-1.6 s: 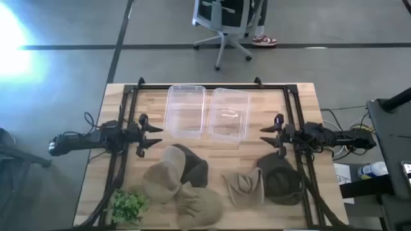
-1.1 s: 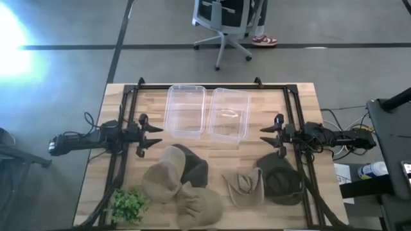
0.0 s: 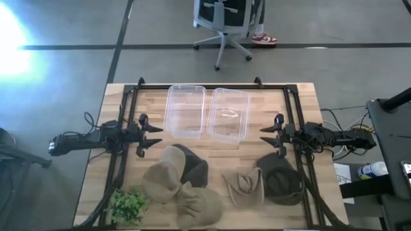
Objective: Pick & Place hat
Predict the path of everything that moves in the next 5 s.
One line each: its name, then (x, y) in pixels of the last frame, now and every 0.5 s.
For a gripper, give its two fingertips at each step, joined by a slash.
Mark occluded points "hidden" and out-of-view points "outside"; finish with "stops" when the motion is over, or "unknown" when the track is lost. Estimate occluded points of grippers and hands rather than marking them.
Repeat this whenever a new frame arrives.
robot's right gripper: (260, 137)/(260, 131) (260, 137)/(260, 131) (260, 137)/(260, 131) (260, 137)/(260, 131) (260, 137)/(260, 131) (260, 135)/(259, 132) (267, 132)/(264, 132) (248, 165)/(248, 164) (236, 200)/(240, 197) (222, 212)/(226, 209) (215, 208)/(221, 206)

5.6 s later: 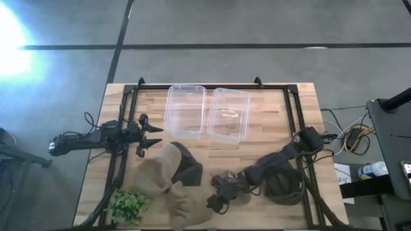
khaki baseball cap: (190, 205) (201, 185) (211, 149) (218, 133) (225, 123) (232, 114) (234, 114) (234, 116) stops
robot's right gripper: (207, 206)/(208, 205) (218, 192)/(218, 192) (233, 161)/(233, 161) (245, 126)/(245, 126) (248, 125)/(248, 125) (245, 118)/(245, 118) (240, 122)/(240, 122) (240, 120)/(242, 119) (244, 112)/(249, 110) (262, 138)/(266, 135) (263, 174)/(268, 172)

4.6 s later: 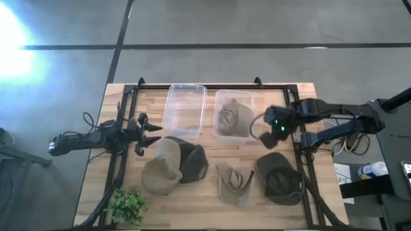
khaki baseball cap: (235, 118) (235, 118) (235, 118) (235, 118) (235, 118) (235, 118) (234, 119) (234, 121) (234, 124) stops
crumpled tan baseball cap: (236, 184) (236, 184) (235, 184) (234, 184) (230, 164) (229, 122) (240, 98) (236, 116) (235, 118) stops
robot's right gripper: (265, 146)/(270, 144) (260, 180)/(265, 178) (251, 193)/(256, 191) (242, 195)/(246, 194) (243, 190)/(243, 190) (243, 124)/(243, 124) (257, 89)/(257, 89) (246, 104)/(246, 104) (240, 111)/(240, 110) (239, 114)/(235, 110) (237, 125)/(237, 118)

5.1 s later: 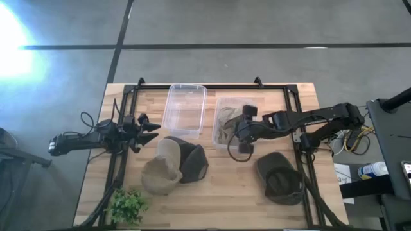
beige baseball cap: (162, 169) (162, 169) (162, 169) (162, 169) (162, 169) (162, 169) (167, 169) (177, 169) (188, 176) (188, 176) (185, 173)
black baseball cap: (187, 160) (187, 160) (187, 160) (187, 160) (187, 160) (187, 160) (193, 161) (202, 163) (212, 168) (212, 168) (208, 169)
robot's left gripper: (160, 128)/(159, 134) (160, 128)/(159, 134) (160, 128)/(159, 134) (160, 128)/(159, 134) (160, 130)/(156, 129) (159, 127)/(154, 125) (155, 151)/(157, 152) (169, 159)/(171, 162) (174, 174)/(176, 179) (190, 165)/(193, 170) (182, 180)/(185, 186)
robot's right gripper: (234, 133)/(235, 126) (223, 159)/(224, 154) (222, 166)/(222, 162) (220, 162)/(221, 158) (222, 164)/(222, 160) (224, 163)/(224, 159) (228, 164)/(229, 160) (228, 162)/(228, 158) (228, 162)/(230, 159) stops

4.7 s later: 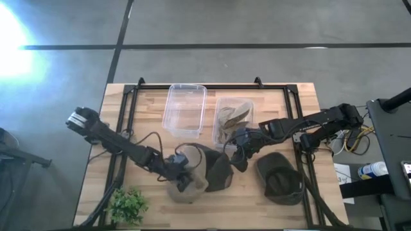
khaki baseball cap: (233, 126) (233, 126) (233, 126) (233, 126) (233, 126) (233, 126) (240, 126) (247, 128) (247, 128) (241, 124) (235, 120)
crumpled tan baseball cap: (234, 119) (234, 119) (234, 119) (234, 119) (234, 119) (234, 119) (246, 123) (254, 126) (254, 125) (247, 120) (240, 116)
beige baseball cap: (188, 176) (183, 172) (177, 168) (179, 163) (180, 166) (185, 184) (181, 184) stops
black baseball cap: (212, 168) (206, 169) (200, 170) (201, 167) (202, 171) (209, 192) (204, 194) (204, 194) (203, 191) stops
clear plastic bin: (233, 123) (233, 123) (233, 123) (233, 123) (233, 123) (233, 123) (246, 124) (251, 124) (251, 124) (244, 120) (236, 115)
robot's left gripper: (191, 176)/(194, 181) (174, 174)/(175, 181) (178, 171)/(175, 178) (174, 155)/(179, 160) (187, 157)/(192, 160) (196, 183)/(196, 190) (190, 176)/(191, 183) (186, 171)/(187, 179) (184, 169)/(186, 176) stops
robot's right gripper: (230, 163)/(232, 160) (230, 164)/(232, 160) (231, 164)/(232, 161) (232, 164)/(234, 161) (232, 164)/(234, 161) (231, 166)/(233, 163) (223, 172)/(225, 170) (229, 170)/(231, 168) (280, 146)/(285, 144) (272, 124)/(276, 123) (258, 106)/(263, 105)

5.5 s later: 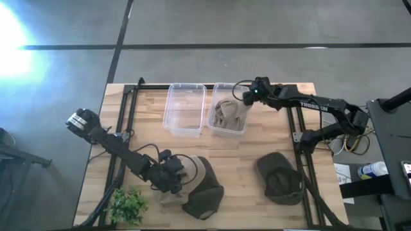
beige baseball cap: (180, 182) (181, 182) (184, 182) (187, 182) (190, 179) (201, 165) (226, 111) (239, 96) (230, 102) (227, 104) (228, 106)
black baseball cap: (204, 191) (204, 191) (206, 193) (208, 196) (209, 194) (214, 189) stops
robot's left gripper: (185, 168)/(187, 174) (184, 168)/(186, 175) (192, 169)/(192, 176) (195, 171)/(196, 178) (198, 168)/(198, 175) (203, 163)/(203, 170) (194, 146)/(196, 154) (187, 144)/(190, 151) (184, 146)/(187, 152) stops
robot's right gripper: (254, 92)/(259, 91) (248, 122)/(252, 120) (222, 162)/(225, 160) (211, 171)/(214, 170) (207, 172)/(210, 171) (207, 170)/(207, 170) (227, 127)/(227, 127) (249, 108)/(249, 108) (230, 100)/(230, 100) (224, 113)/(224, 113) (227, 106)/(229, 105)

